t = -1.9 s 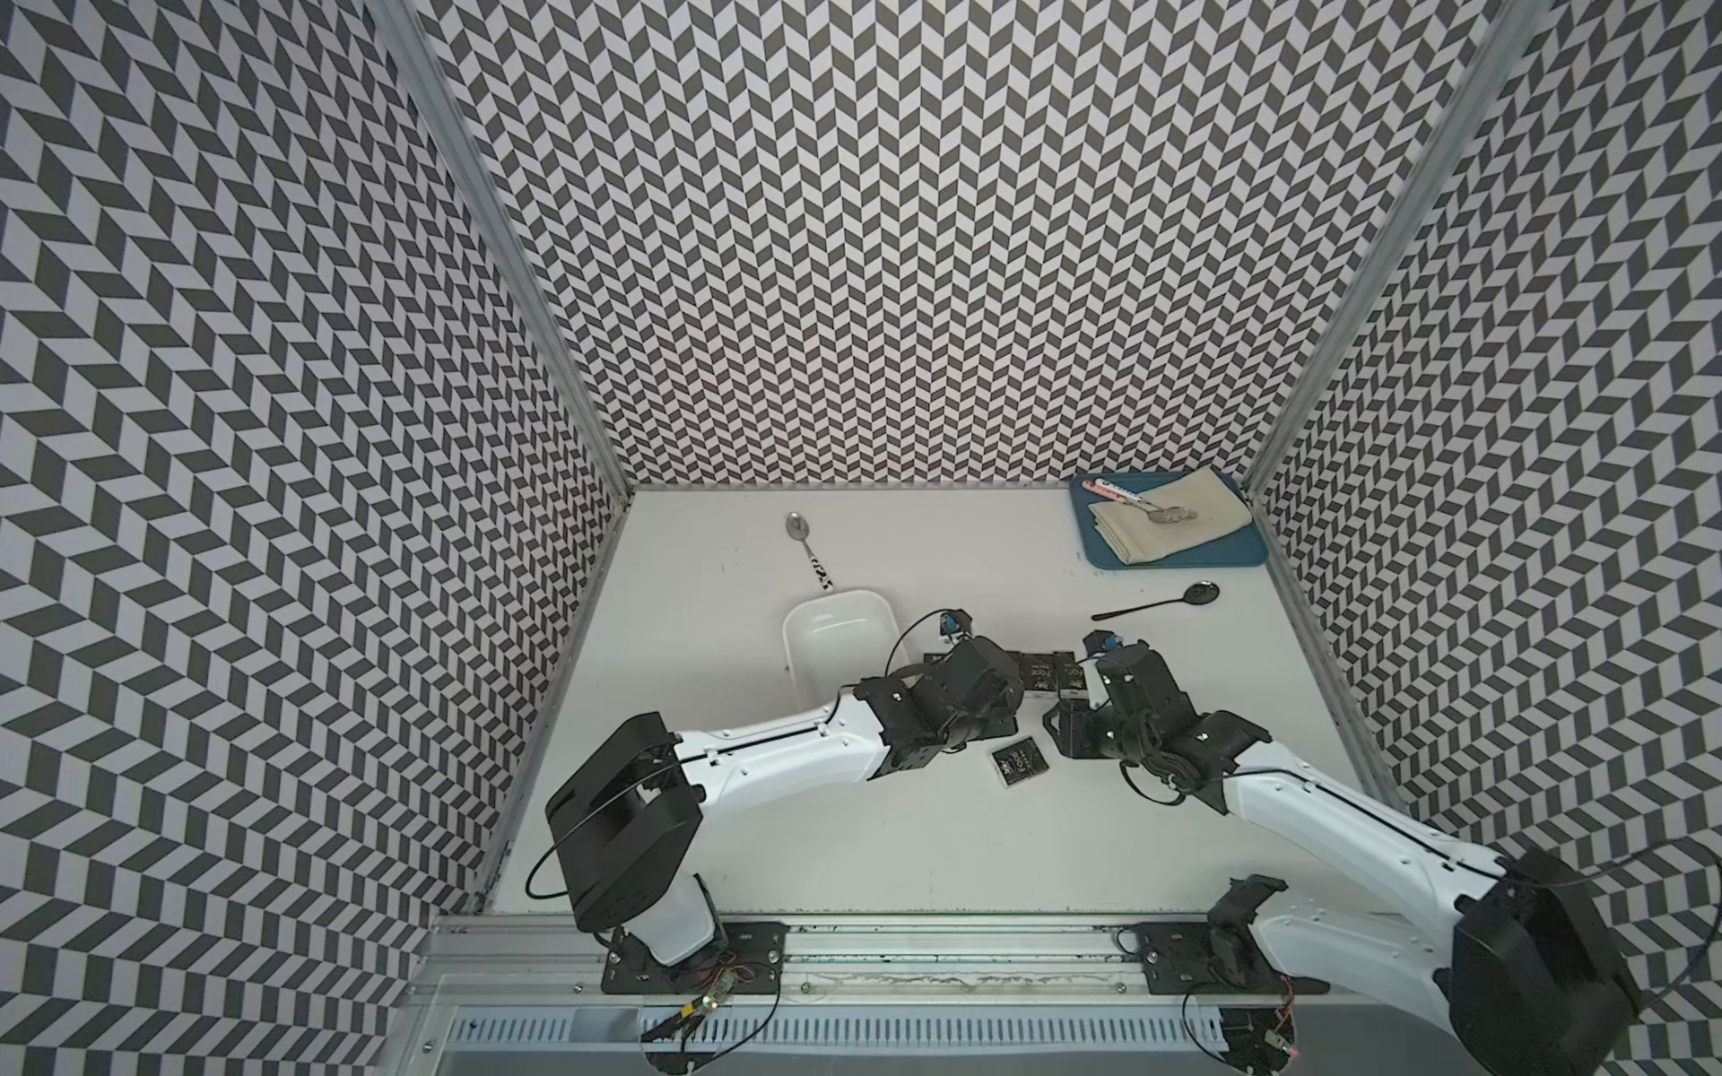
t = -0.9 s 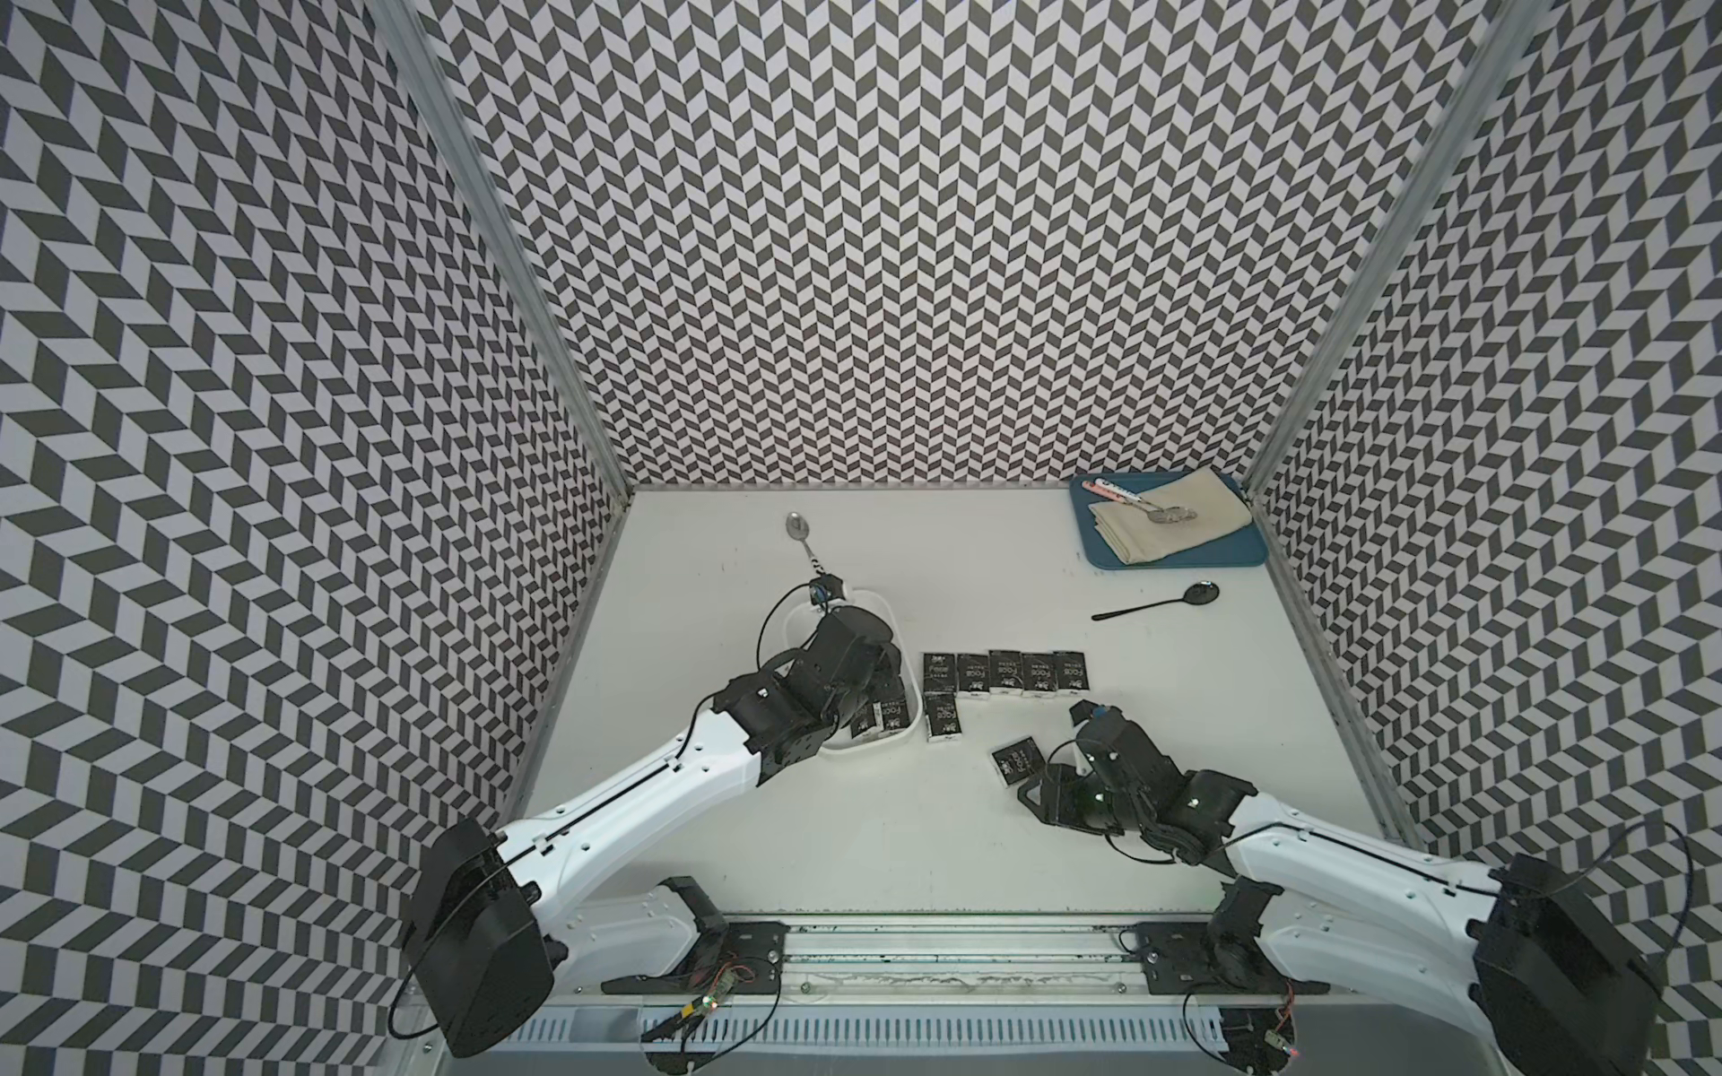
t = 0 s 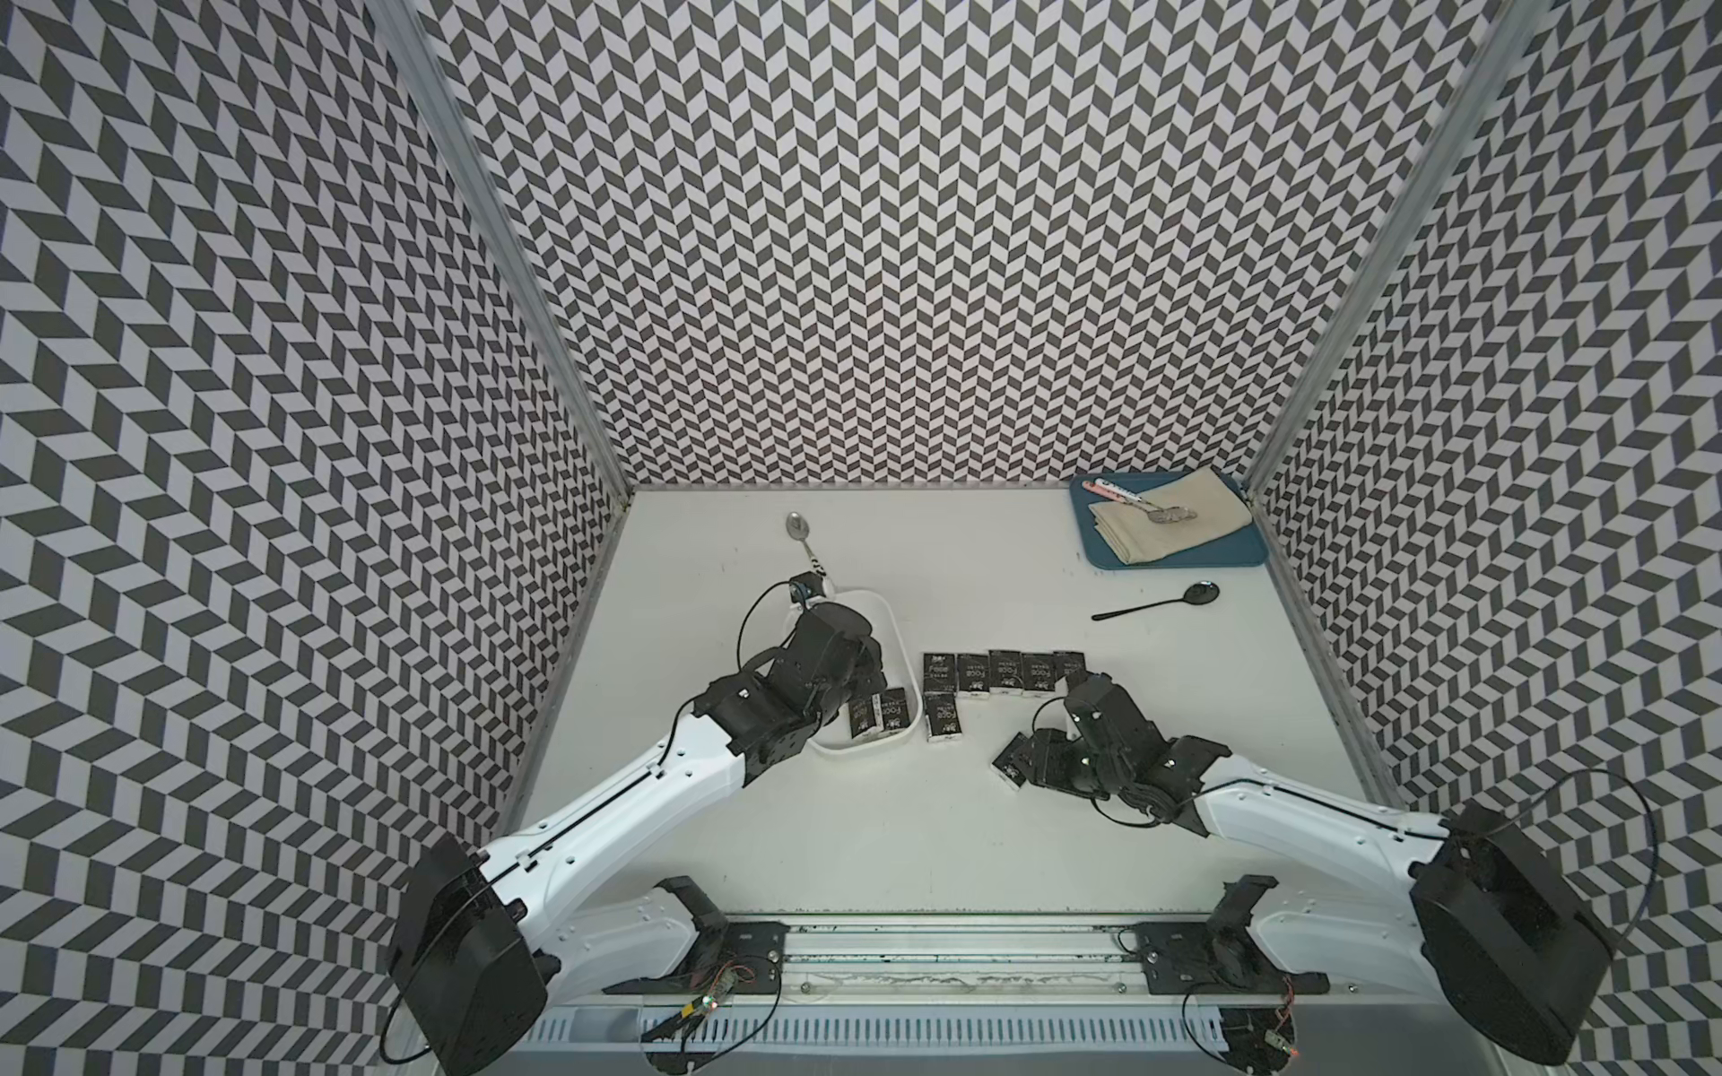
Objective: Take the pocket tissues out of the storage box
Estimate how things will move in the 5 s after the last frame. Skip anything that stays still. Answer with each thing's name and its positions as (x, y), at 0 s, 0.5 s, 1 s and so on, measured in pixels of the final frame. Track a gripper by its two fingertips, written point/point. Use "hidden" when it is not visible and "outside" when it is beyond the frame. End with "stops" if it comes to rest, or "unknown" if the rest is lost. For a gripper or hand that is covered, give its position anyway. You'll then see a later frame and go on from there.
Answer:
black pocket tissue pack: (1020, 761) (1019, 760) (1017, 759) (1014, 754) (1004, 749) (989, 738) (980, 724) stops
robot's left gripper: (854, 652)/(875, 646) (854, 654)/(874, 648) (849, 657)/(869, 651) (845, 655)/(864, 649) (843, 655)/(863, 648) (834, 657)/(854, 650) (827, 660)/(847, 653) (826, 662)/(846, 655) (824, 667)/(844, 661) (835, 695)/(861, 690) (852, 702)/(880, 699)
robot's right gripper: (1014, 758)/(1040, 765) (1015, 761)/(1040, 767) (1013, 769)/(1038, 775) (1007, 745)/(1031, 751) (1011, 751)/(1024, 753) (997, 737)/(1009, 739) (986, 722)/(998, 725) (984, 715)/(997, 718) (982, 713)/(1001, 718) (986, 684)/(1007, 688) (991, 701)/(1013, 705)

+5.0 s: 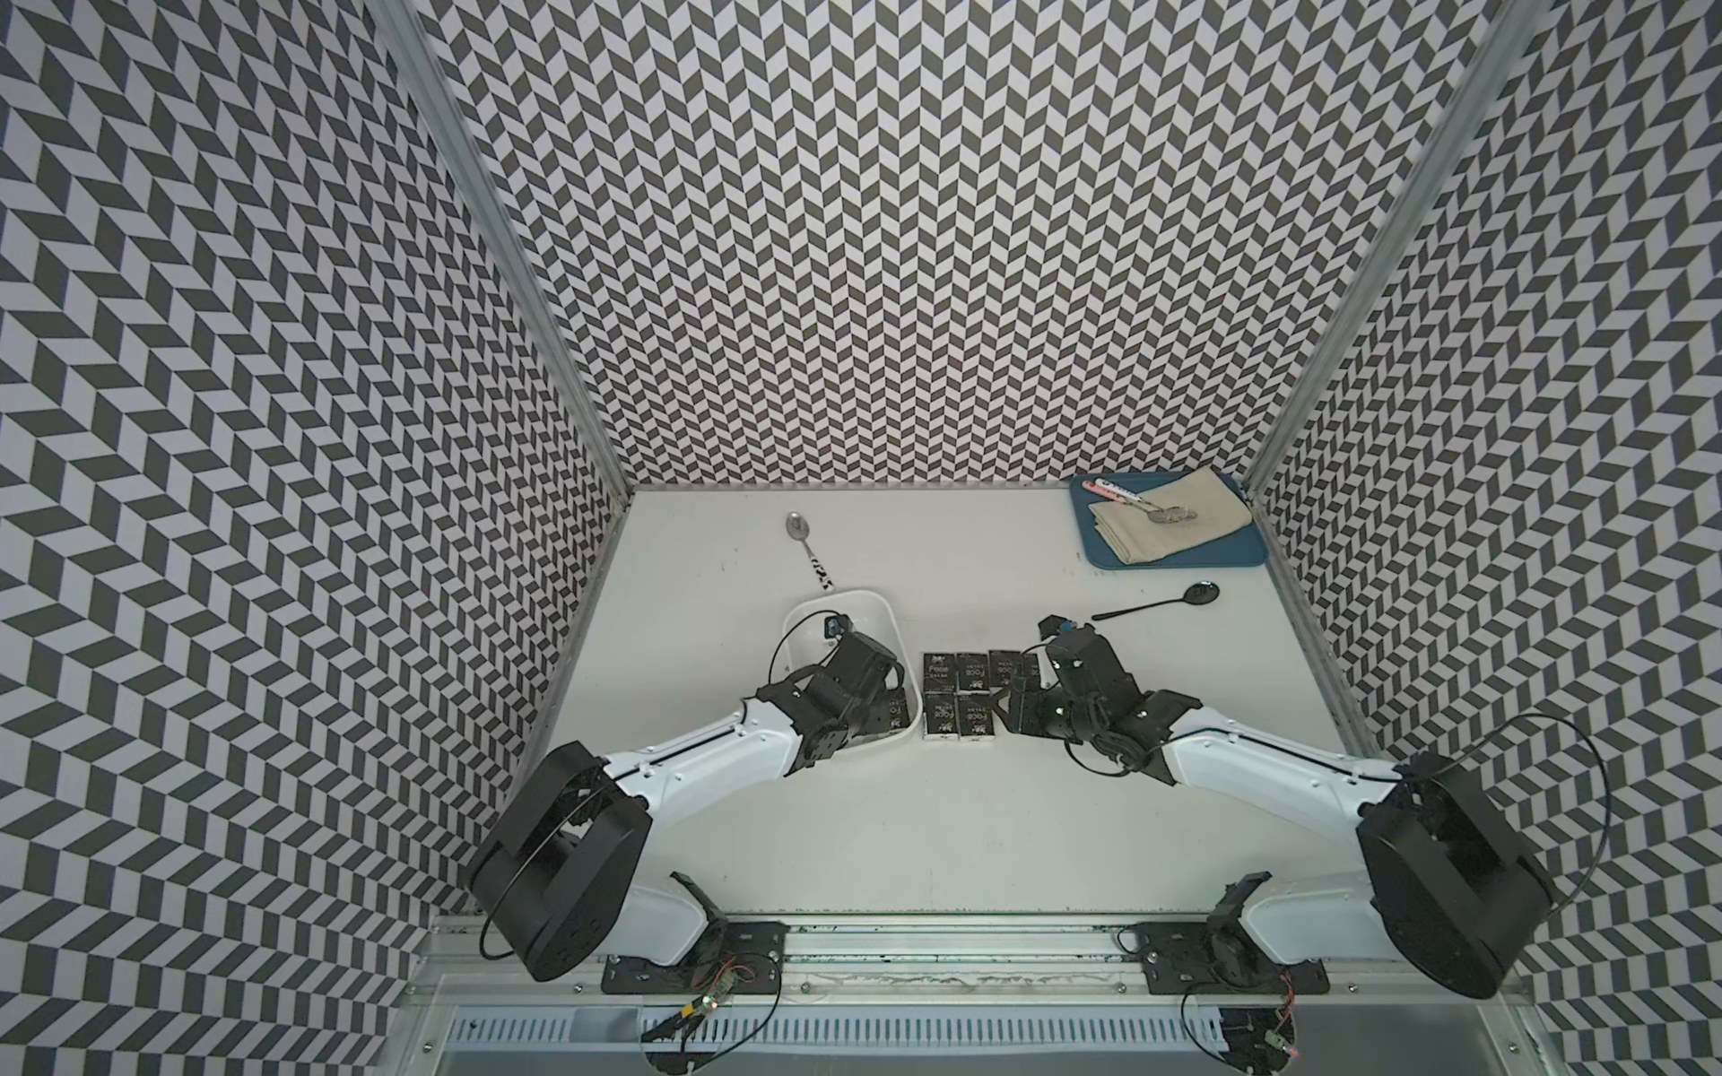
black pocket tissue pack: hidden hidden hidden (982, 737) (1014, 757) (1042, 770) (1049, 772) (1046, 767) (1034, 748) (1022, 729) (1015, 719)
robot's left gripper: (852, 702)/(880, 699) (866, 706)/(871, 706) (864, 675)/(867, 675) (954, 689)/(958, 690) (1013, 749)/(1016, 749) (1037, 759)/(1049, 761) (1013, 692)/(1034, 692) (892, 664)/(914, 660) (869, 664)/(891, 659) (858, 664)/(880, 659) (849, 666)/(871, 661)
robot's right gripper: (991, 701)/(1013, 705) (991, 702)/(1013, 705) (994, 697)/(1016, 701) (1060, 695)/(1084, 702) (1083, 709)/(1108, 717) (1086, 711)/(1111, 719) (1071, 719)/(1096, 726) (1049, 763)/(1075, 768) (1047, 775)/(1060, 778) (1027, 736)/(1041, 737) (1016, 725)/(1030, 726)

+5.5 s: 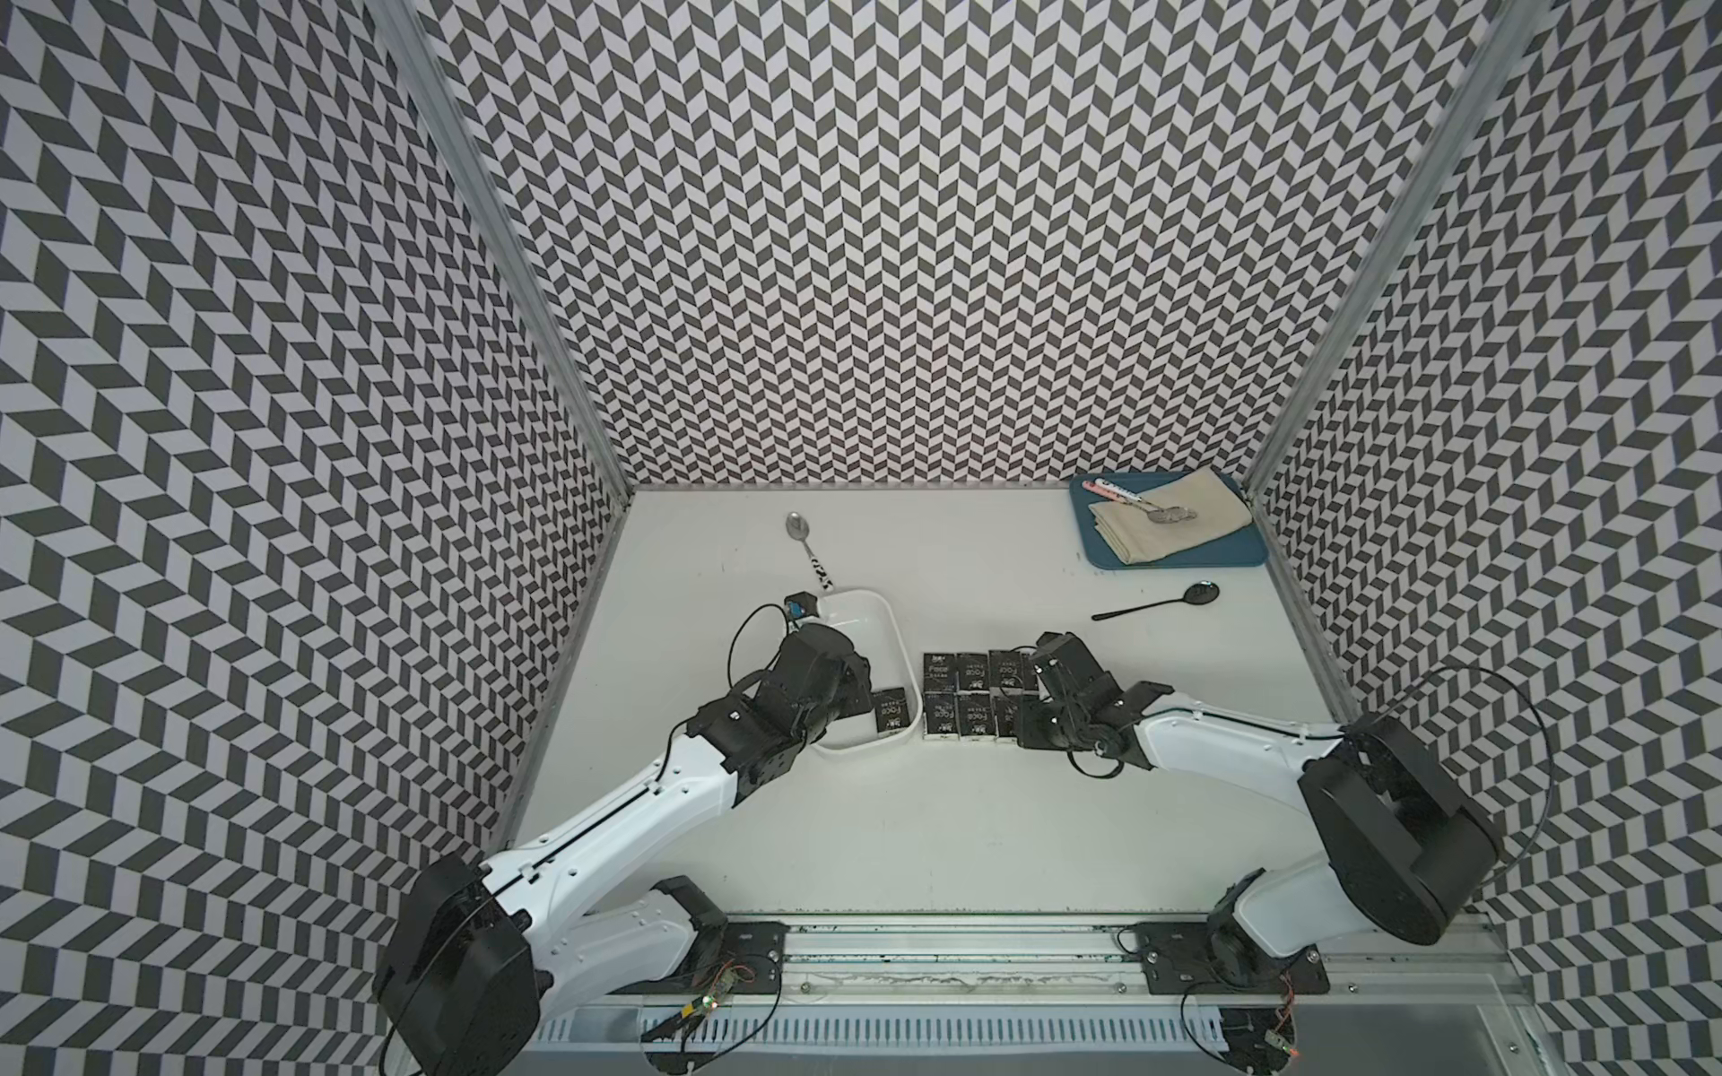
white storage box: (850, 670) (850, 670) (850, 670) (844, 665) (830, 653) stops
robot's left gripper: (846, 669)/(867, 664) (846, 670)/(867, 664) (853, 698)/(880, 692) (863, 711)/(889, 707) (862, 684)/(874, 681) (843, 648)/(853, 644) (834, 657)/(855, 648) (846, 670)/(855, 666) (842, 666)/(842, 666) (833, 652)/(834, 652) (846, 644)/(847, 644)
robot's right gripper: (1014, 723)/(1030, 724) (1008, 709)/(1028, 711) (1012, 680)/(1034, 681) stops

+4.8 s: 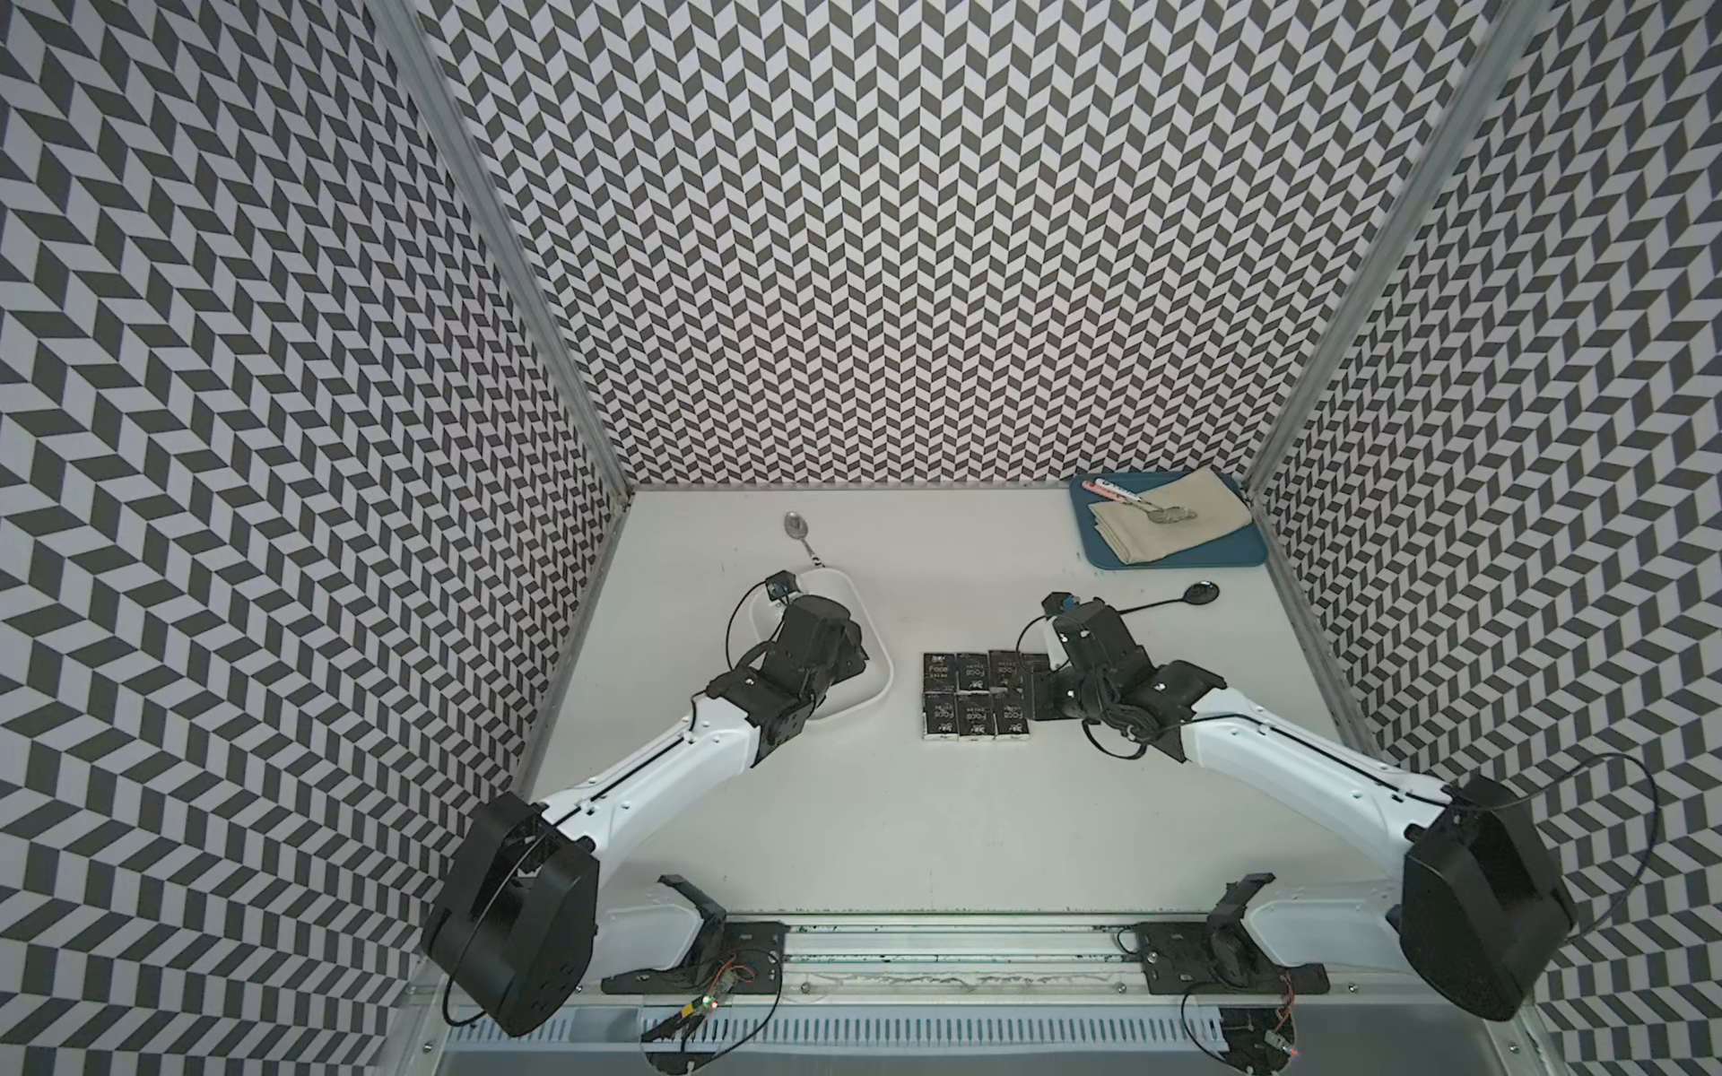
black pocket tissue pack: hidden hidden hidden hidden hidden hidden hidden (952, 764) (945, 798) (939, 812) (939, 812)
robot's left gripper: (837, 638)/(838, 638) (849, 659)/(865, 655) (820, 673)/(847, 664) (806, 686)/(833, 675) (815, 679)/(820, 677) (819, 664)/(820, 663) (836, 638)/(837, 638) (933, 759)/(934, 759) (919, 811)/(925, 811) (890, 731)/(915, 726) (836, 718)/(861, 711)
robot's right gripper: (1010, 685)/(1034, 685) (1016, 690)/(1041, 689) (1014, 692)/(1039, 691) (1011, 694)/(1036, 692) (1010, 694)/(1034, 692) (1008, 694)/(1033, 693) (1011, 693)/(1036, 692) (1031, 709)/(1057, 708) (1033, 753)/(1059, 752) (979, 791)/(1004, 788) (948, 820)/(973, 817)

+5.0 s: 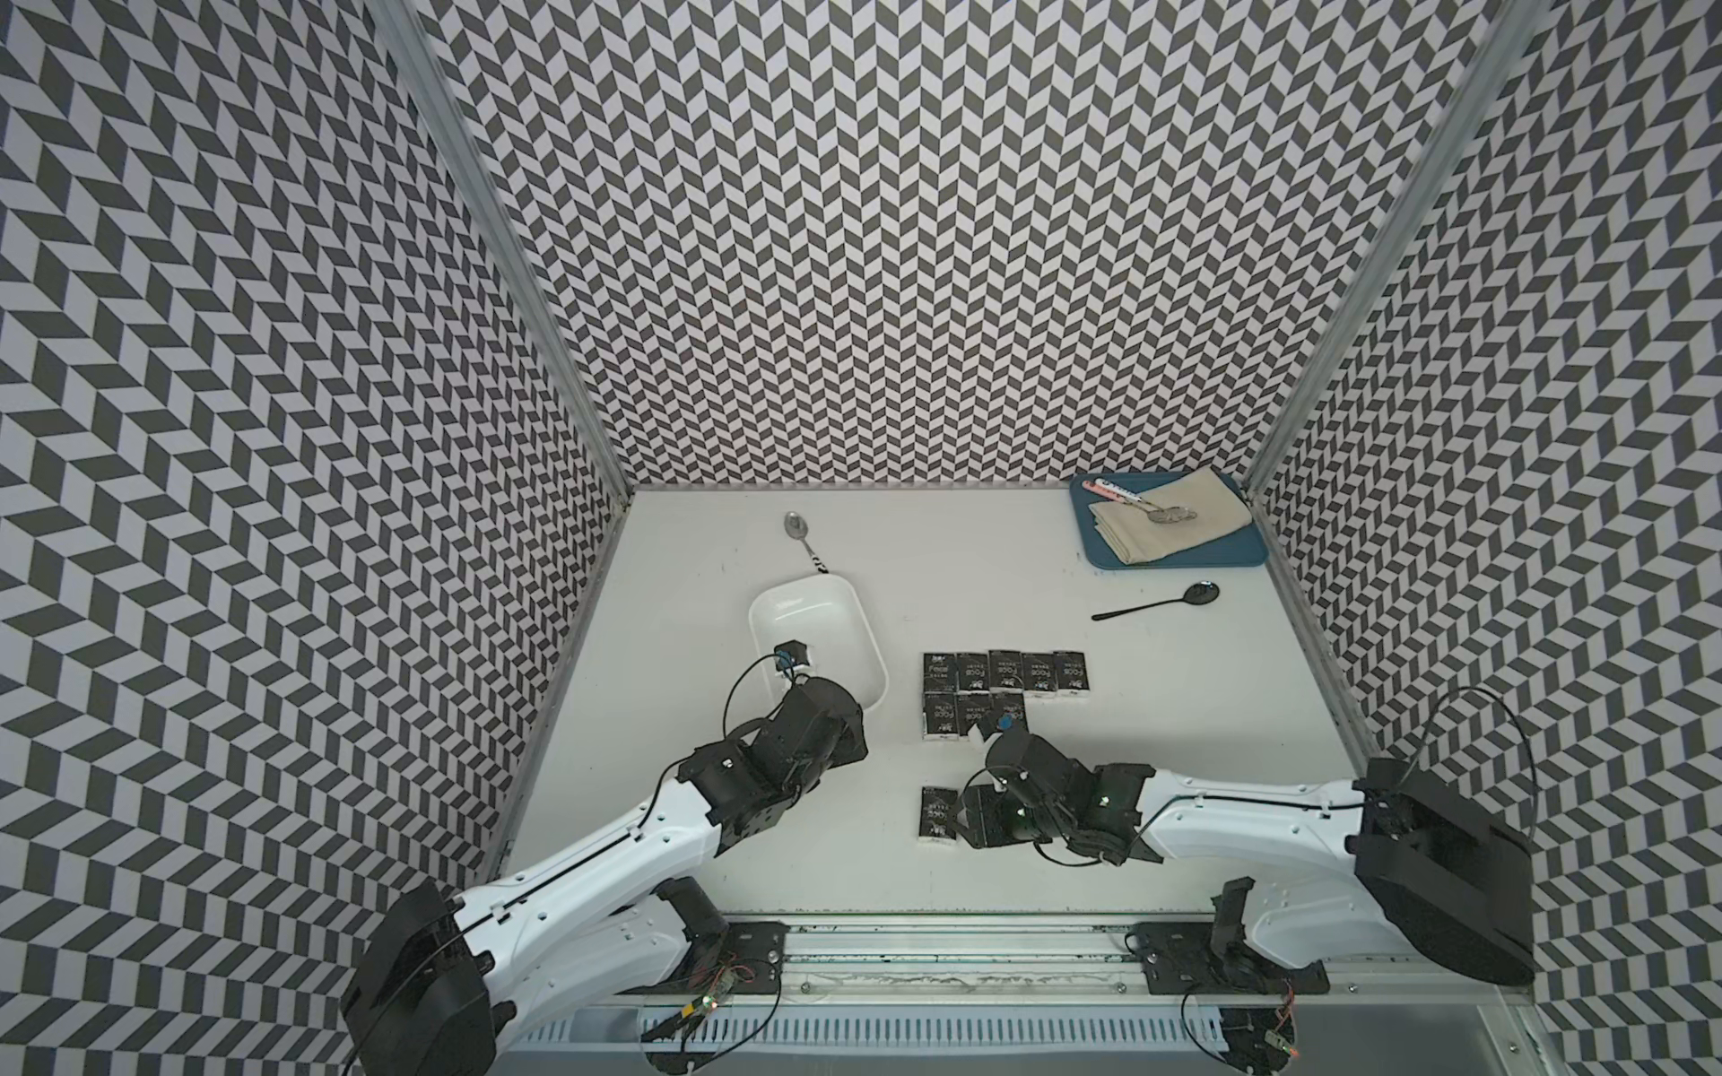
black pocket tissue pack: (939, 812) (939, 812) (970, 805) (998, 799) (997, 799) (995, 799) (1017, 792) (1049, 769) (1056, 741) (1048, 722) (1044, 718)
robot's right gripper: (948, 820)/(973, 817) (946, 821)/(963, 819) (976, 810)/(981, 809) (1022, 780)/(1041, 781) (997, 781)/(1025, 779) (998, 795)/(1011, 794) (1026, 787)/(1034, 787) (1056, 770)/(1065, 772) (1068, 735)/(1077, 738) (1053, 716)/(1064, 718) (1050, 713)/(1062, 714)

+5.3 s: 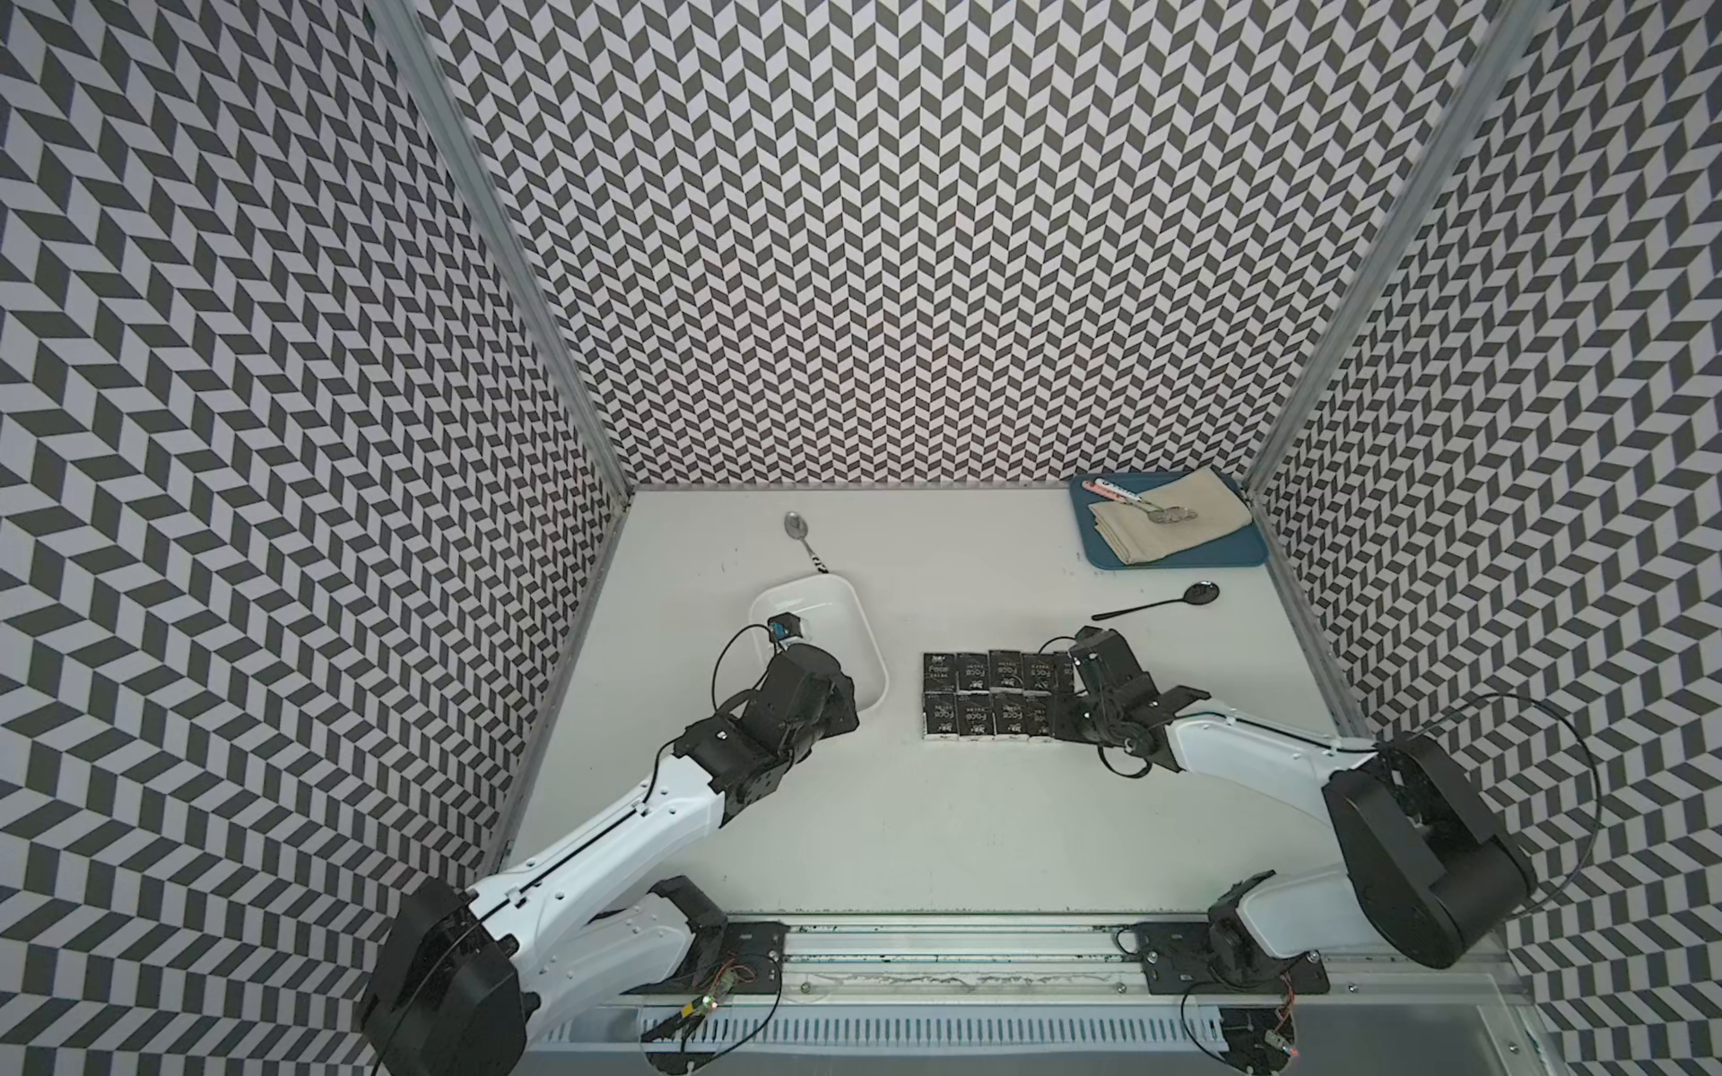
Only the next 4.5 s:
robot's left gripper: (826, 690)/(851, 683) (828, 667)/(853, 659) (762, 621)/(824, 592) (641, 618)/(694, 566) (602, 642)/(654, 591) (633, 634)/(696, 602) (675, 628)/(739, 614) (693, 613)/(759, 610) stops
robot's right gripper: (1047, 713)/(1063, 715) (1042, 663)/(1075, 668) (1062, 575)/(1128, 586) (1145, 573)/(1211, 595) (1177, 580)/(1247, 599) (1164, 619)/(1232, 633) stops

